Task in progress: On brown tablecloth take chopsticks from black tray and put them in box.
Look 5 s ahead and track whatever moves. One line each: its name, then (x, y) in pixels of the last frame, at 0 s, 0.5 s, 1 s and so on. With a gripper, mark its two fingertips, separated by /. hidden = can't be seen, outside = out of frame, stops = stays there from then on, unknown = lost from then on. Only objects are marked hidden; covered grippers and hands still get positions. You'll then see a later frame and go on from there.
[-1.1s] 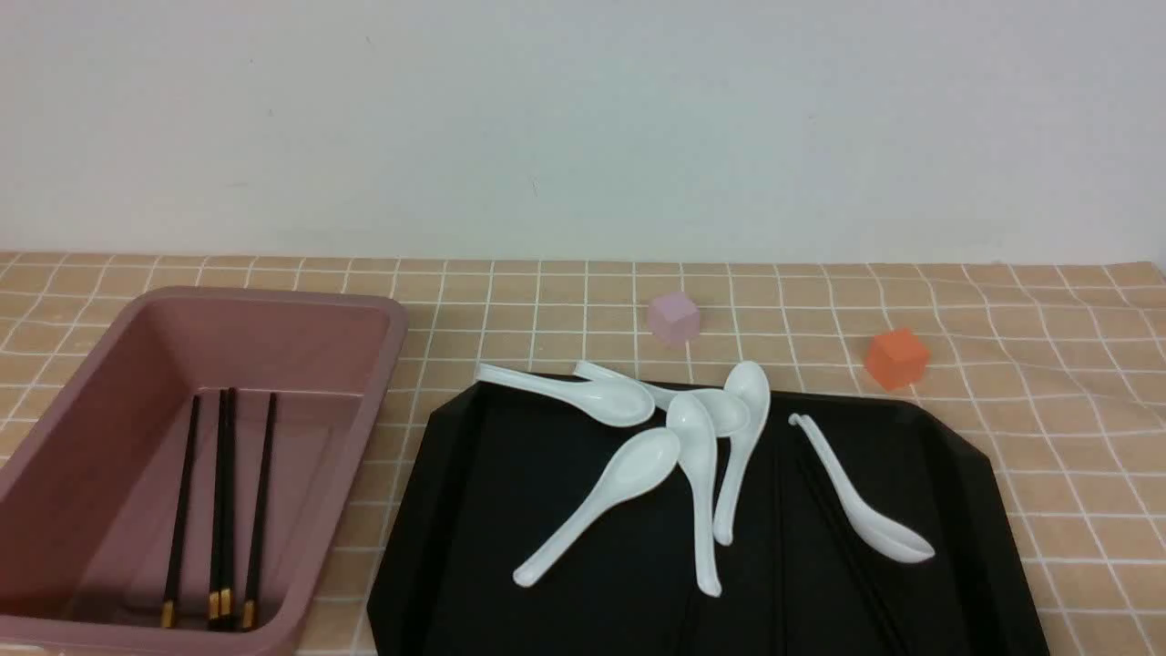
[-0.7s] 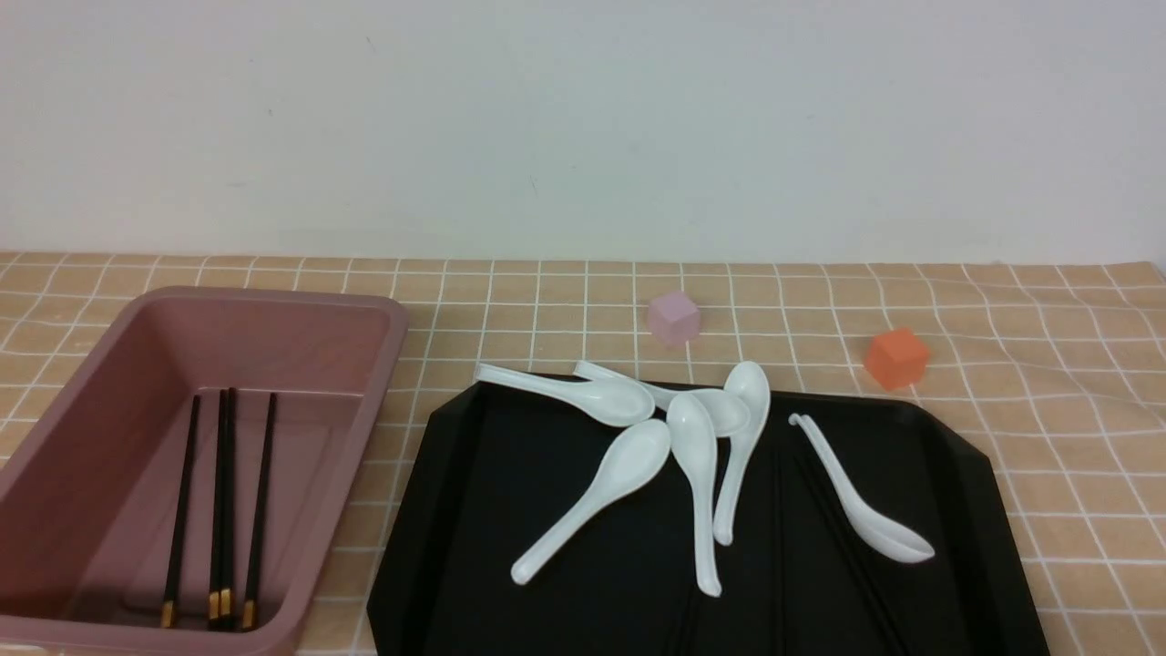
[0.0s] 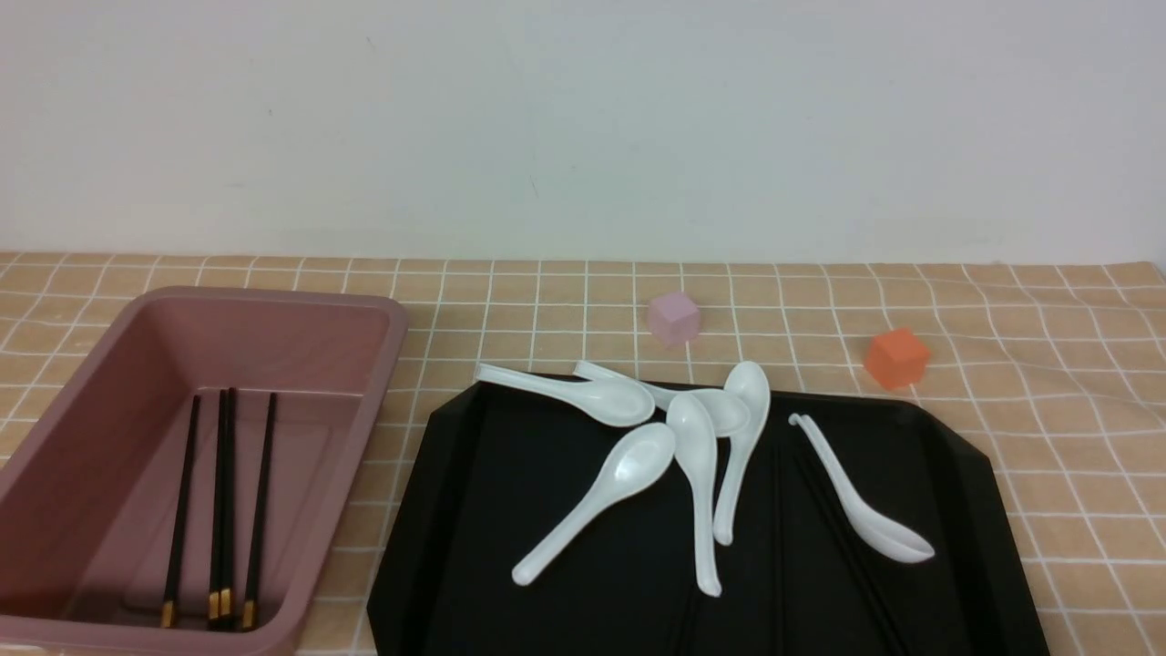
black chopstick: (696, 574) (696, 574) (696, 574) (696, 574) (696, 574) hidden hidden hidden hidden (343, 397) (136, 431)
white plastic spoon: (696, 477) (696, 477) (696, 477) (696, 477) (696, 477) (696, 477) hidden hidden hidden (709, 514) (712, 514)
white plastic spoon: (741, 441) (741, 441) (741, 441) (741, 441) (741, 441) (741, 441) (747, 442) (764, 446) (776, 449) stops
robot's left gripper: outside outside (32, 568)/(27, 560) outside outside outside outside outside (675, 646)/(697, 650) (357, 493)/(381, 493) (115, 526)/(138, 518)

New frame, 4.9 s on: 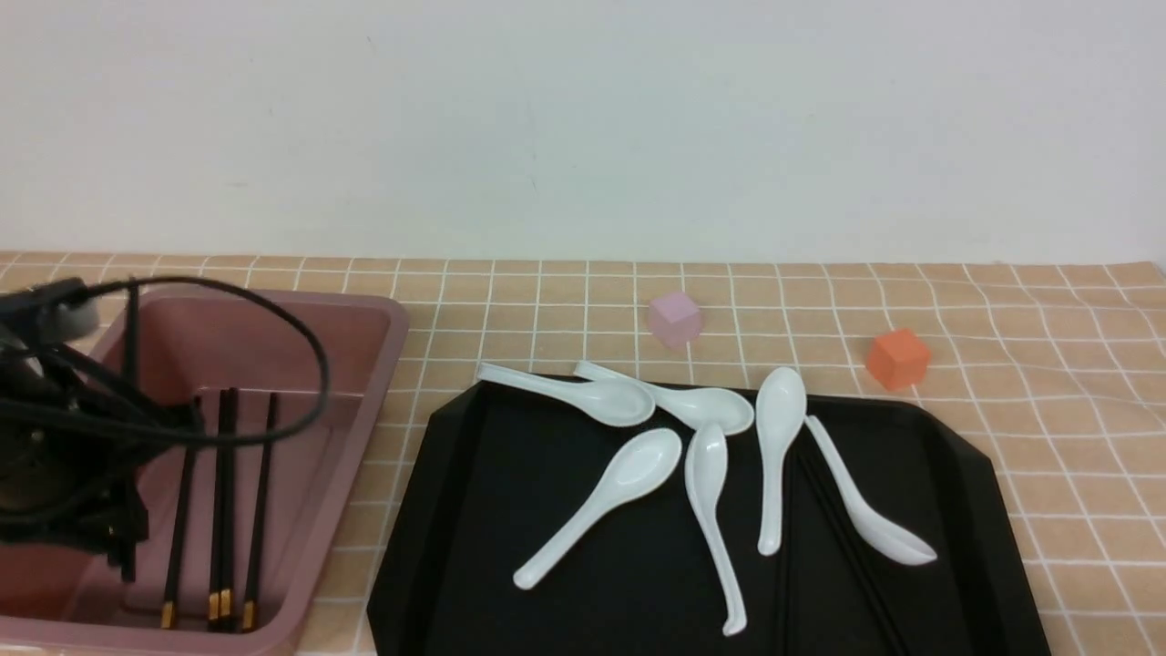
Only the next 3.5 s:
black chopstick: (131, 430) (160, 442) (169, 483) (175, 508) stops
robot's left gripper: (116, 538)/(139, 531) (130, 540)/(165, 532) (66, 519)/(89, 513) outside outside outside outside outside

